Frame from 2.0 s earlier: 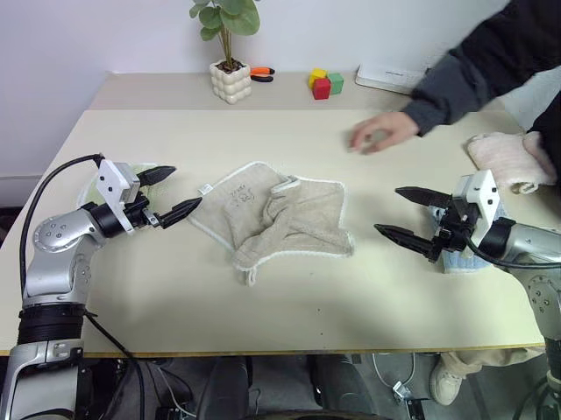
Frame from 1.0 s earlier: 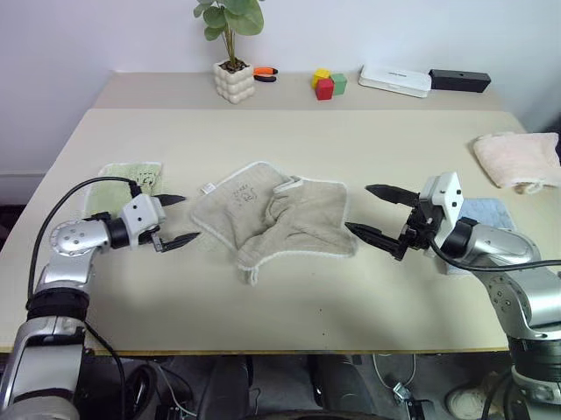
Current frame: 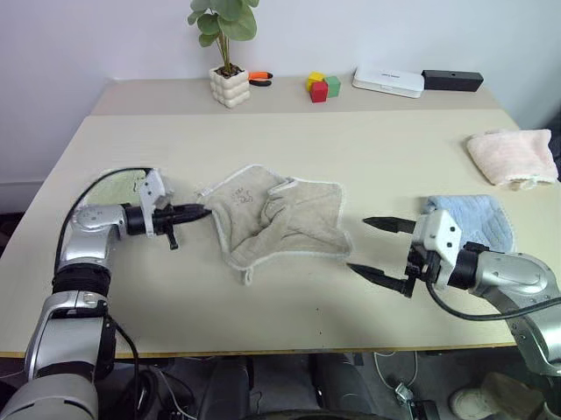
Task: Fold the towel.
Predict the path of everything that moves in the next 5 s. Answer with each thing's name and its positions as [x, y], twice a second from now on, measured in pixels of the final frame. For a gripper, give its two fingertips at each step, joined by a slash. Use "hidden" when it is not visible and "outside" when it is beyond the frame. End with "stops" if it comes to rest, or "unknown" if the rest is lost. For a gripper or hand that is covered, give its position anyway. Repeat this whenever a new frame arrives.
beige towel: [272, 217] [272, 217] [272, 217] [272, 217] [274, 220] [274, 220] [274, 220] [274, 218] [269, 170] [276, 57] [279, 173]
left gripper: [209, 209]/[212, 212] [204, 194]/[207, 197] [208, 193]/[211, 195] [207, 192]/[209, 195] [208, 192]/[210, 195] [209, 192]/[212, 195] [211, 192]/[214, 195] [198, 190]/[200, 193] [186, 126]/[188, 129] [147, 19]/[150, 23] [187, 184]/[188, 187]
right gripper: [362, 220]/[346, 263] [322, 237]/[328, 278] [336, 239]/[340, 251] [333, 229]/[337, 234] [356, 227]/[359, 249] [352, 219]/[360, 257] [338, 241]/[345, 264] [350, 223]/[355, 233] [369, 150]/[369, 155] [419, 7]/[417, 12] [394, 174]/[394, 180]

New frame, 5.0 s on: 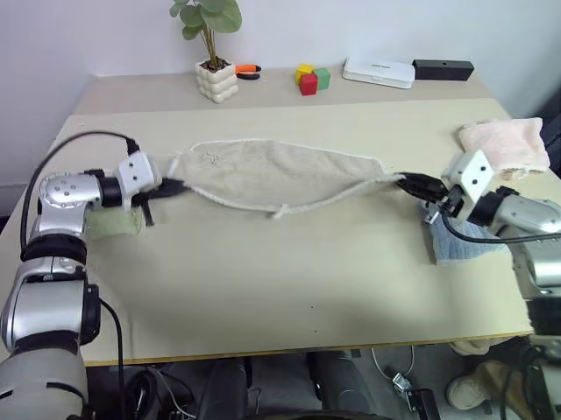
beige towel: [279, 173] [286, 213] [292, 228] [296, 224] [293, 222] stops
left gripper: [187, 184]/[188, 187] [173, 246]/[174, 250] [174, 237]/[177, 241] [186, 208]/[189, 211] [195, 210]/[197, 213] [182, 186]/[201, 203] [169, 169]/[191, 181] [209, 205]/[219, 237] [245, 208]/[258, 227] [254, 217]/[267, 229] [257, 207]/[267, 228]
right gripper: [394, 174]/[394, 180] [410, 234]/[408, 239] [420, 223]/[419, 229] [413, 203]/[410, 208] [405, 199]/[403, 203] [415, 178]/[390, 211] [408, 167]/[381, 195] [377, 180]/[356, 212] [380, 183]/[358, 213] stops

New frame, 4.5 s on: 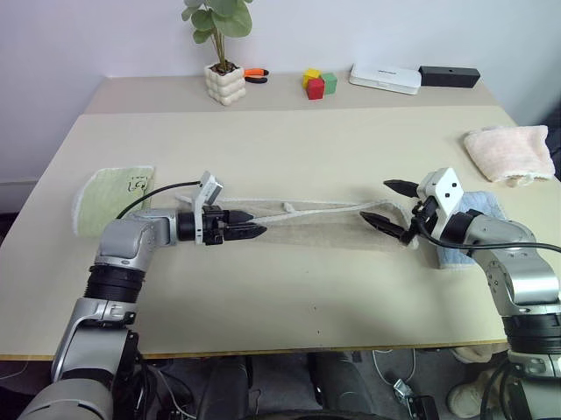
left gripper: [254, 217]/[267, 229] [257, 207]/[267, 228] [260, 198]/[266, 228] [261, 189]/[268, 220] [260, 178]/[266, 208] [249, 171]/[262, 197] [234, 156]/[252, 178] [228, 157]/[248, 177] [233, 153]/[250, 168] [257, 163]/[260, 164] [237, 188]/[239, 189]
right gripper: [383, 182]/[359, 212] [382, 181]/[359, 211] [381, 180]/[358, 209] [383, 180]/[358, 210] [383, 178]/[358, 207] [386, 173]/[359, 203] [394, 165]/[366, 195] [410, 169]/[384, 200] [414, 157]/[386, 180] [344, 170]/[341, 173] [357, 203]/[353, 206]

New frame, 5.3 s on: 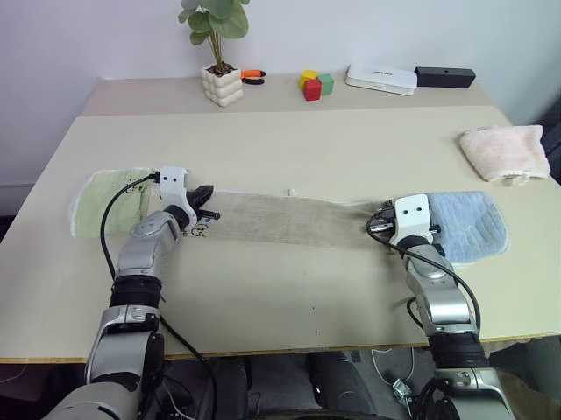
beige towel: [288, 219] [288, 219] [288, 219] [288, 219] [287, 219] [284, 218] [281, 218] [277, 218] [273, 219] stops
left gripper: [211, 186]/[214, 187] [203, 175]/[220, 183] [208, 170]/[228, 192] [228, 179]/[237, 213] [228, 188]/[237, 224] [226, 187]/[237, 222] [223, 187]/[236, 221] [222, 186]/[236, 220] [222, 184]/[237, 217] [224, 185]/[240, 216] [218, 210]/[237, 219]
right gripper: [388, 201]/[385, 205] [408, 193]/[386, 192] [419, 217]/[387, 209] [407, 255]/[381, 239] [376, 231]/[372, 223] [348, 229]/[345, 223] [321, 228]/[318, 224] [300, 227]/[297, 224] [287, 201]/[268, 228] [303, 193]/[296, 202] [315, 199]/[302, 206]

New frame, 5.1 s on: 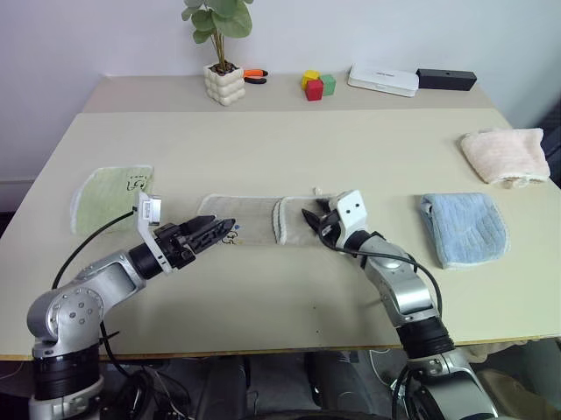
beige towel: [273, 220] [273, 220] [282, 220] [299, 217] [321, 218] [329, 221] stops
left gripper: [216, 216]/[236, 220] [211, 234]/[218, 228] [217, 218]/[220, 213] [247, 190]/[250, 190] [331, 208]/[334, 210] [346, 210]/[353, 212] [318, 176]/[333, 180] [321, 172]/[323, 173] [307, 199]/[309, 200] [264, 186]/[292, 195] [251, 182]/[273, 203]
right gripper: [316, 200]/[302, 209] [349, 188]/[333, 219] [353, 176]/[334, 213] [398, 186]/[380, 225] [427, 173]/[401, 214] [419, 158]/[390, 190] [399, 144]/[371, 160] [334, 191]/[330, 193] [363, 200]/[359, 203] [405, 194]/[371, 186] [386, 204]/[355, 201]

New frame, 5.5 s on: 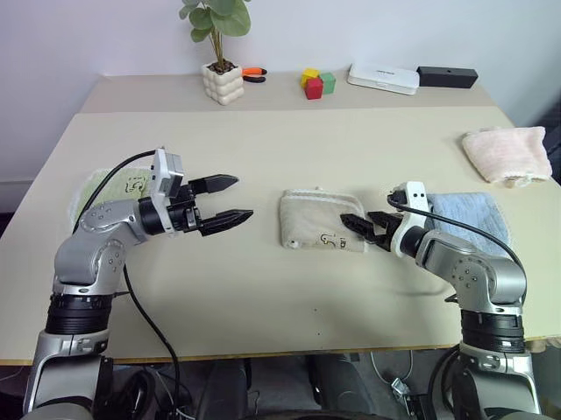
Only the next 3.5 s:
beige towel: [323, 220] [332, 204] [465, 166] [493, 188] [485, 212] [480, 222] stops
left gripper: [238, 179]/[253, 212] [250, 180]/[266, 212] [291, 175]/[301, 208] [307, 172]/[315, 205] [305, 175]/[313, 209] [302, 175]/[313, 208] [299, 173]/[312, 205] [289, 167]/[302, 199]
right gripper: [367, 214]/[340, 216] [353, 206]/[346, 205] [484, 175]/[480, 172] [508, 201]/[505, 198] [492, 227]/[489, 224] [500, 230]/[490, 226] [543, 206]/[525, 197] [559, 162]/[535, 147]

